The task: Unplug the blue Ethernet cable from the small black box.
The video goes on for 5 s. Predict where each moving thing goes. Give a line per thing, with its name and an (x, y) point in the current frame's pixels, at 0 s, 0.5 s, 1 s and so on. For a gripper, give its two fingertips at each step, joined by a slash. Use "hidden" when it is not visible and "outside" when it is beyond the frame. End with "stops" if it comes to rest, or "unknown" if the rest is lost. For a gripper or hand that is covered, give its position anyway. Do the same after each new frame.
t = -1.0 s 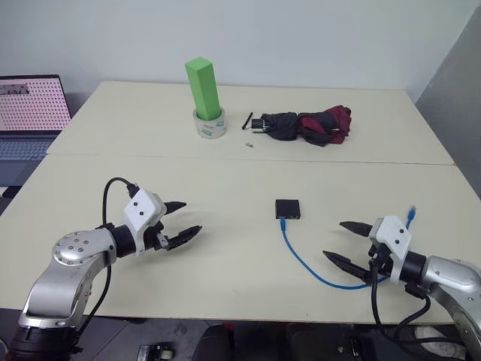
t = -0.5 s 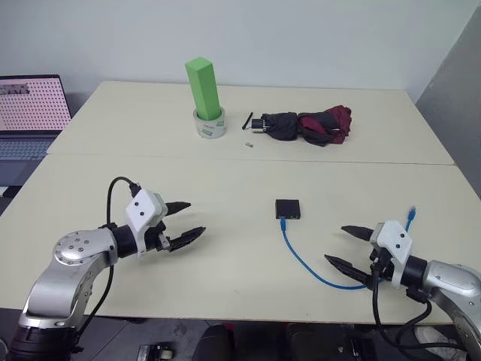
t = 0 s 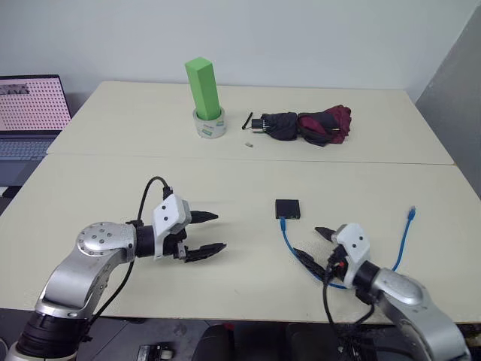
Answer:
small black box: (287, 209) (287, 209) (273, 212) (259, 216) (247, 219) (243, 220) (241, 220) (240, 222) (243, 223) stops
blue Ethernet cable: (350, 256) (350, 256) (352, 245) (353, 235) (353, 227) (350, 227) (350, 226) (348, 225) (350, 228) stops
left gripper: (219, 217)/(227, 244) (224, 217)/(231, 246) (231, 214)/(237, 240) (239, 211)/(244, 235) (247, 209)/(250, 229) (249, 218)/(250, 226) (248, 220)/(250, 226) (247, 223)/(247, 229) (250, 224)/(250, 230) stops
right gripper: (314, 228)/(292, 248) (298, 223)/(277, 236) (290, 221)/(277, 231) (282, 219)/(277, 226) (274, 217)/(276, 223) (271, 217)/(272, 223) (273, 219)/(276, 236) (267, 204)/(263, 231) (259, 217)/(255, 238) (259, 223)/(257, 233) (259, 227)/(257, 233)

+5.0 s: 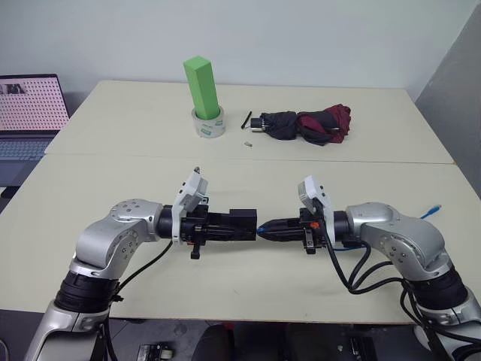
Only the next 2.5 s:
small black box: (243, 225) (232, 229) (222, 212) (177, 168) (178, 179) (178, 179)
blue Ethernet cable: (350, 231) (362, 228) (378, 216) stops
left gripper: (250, 227)/(249, 233) (239, 227)/(238, 236) (227, 210)/(229, 218) (177, 165)/(185, 170) (168, 177)/(192, 182) (164, 199)/(186, 213)
right gripper: (259, 227)/(257, 233) (283, 212)/(281, 216) (302, 177)/(296, 185) (272, 179)/(261, 210) (274, 178)/(262, 208) (307, 186)/(290, 210)

